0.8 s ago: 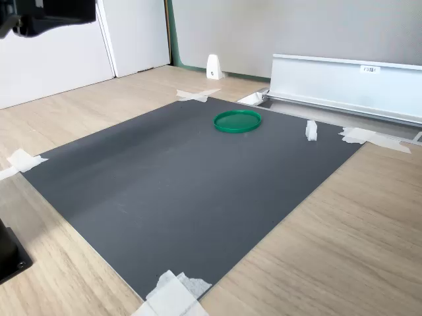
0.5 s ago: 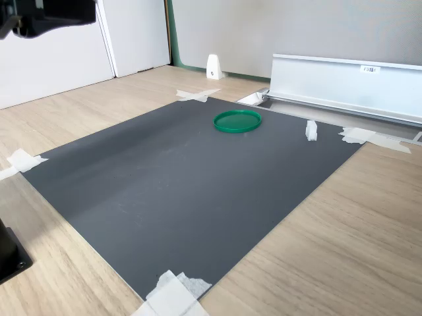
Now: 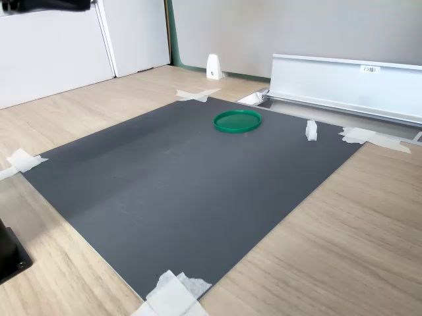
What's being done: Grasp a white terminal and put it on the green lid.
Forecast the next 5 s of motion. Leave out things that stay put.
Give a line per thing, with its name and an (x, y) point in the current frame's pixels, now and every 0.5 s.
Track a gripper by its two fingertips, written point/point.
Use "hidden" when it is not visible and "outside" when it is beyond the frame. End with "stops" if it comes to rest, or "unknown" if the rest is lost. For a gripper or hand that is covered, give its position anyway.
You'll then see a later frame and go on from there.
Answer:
white terminal block: (311, 130) (311, 130) (311, 130) (311, 130) (311, 130) (311, 130) (311, 130) (311, 130) (311, 130) (289, 58) (235, 55)
gripper: outside outside outside outside (297, 22)/(356, 13) (284, 78)/(335, 73) (289, 115)/(336, 112) (289, 130)/(333, 129) (306, 132)/(315, 132) (287, 62)/(294, 61) (234, 60)/(240, 59)

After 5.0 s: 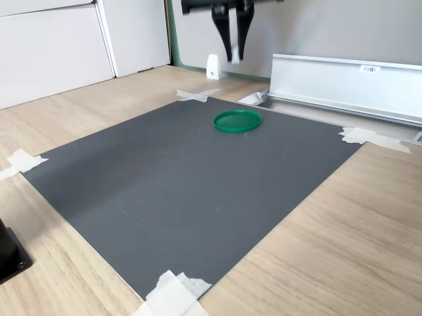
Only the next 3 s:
white terminal block: (235, 55) (236, 88) (237, 112) (238, 117) stops
gripper: (234, 60)/(240, 59) (234, 104)/(239, 104) (230, 118)/(247, 117) (222, 50)/(255, 41) outside outside (89, 18)/(89, 18)

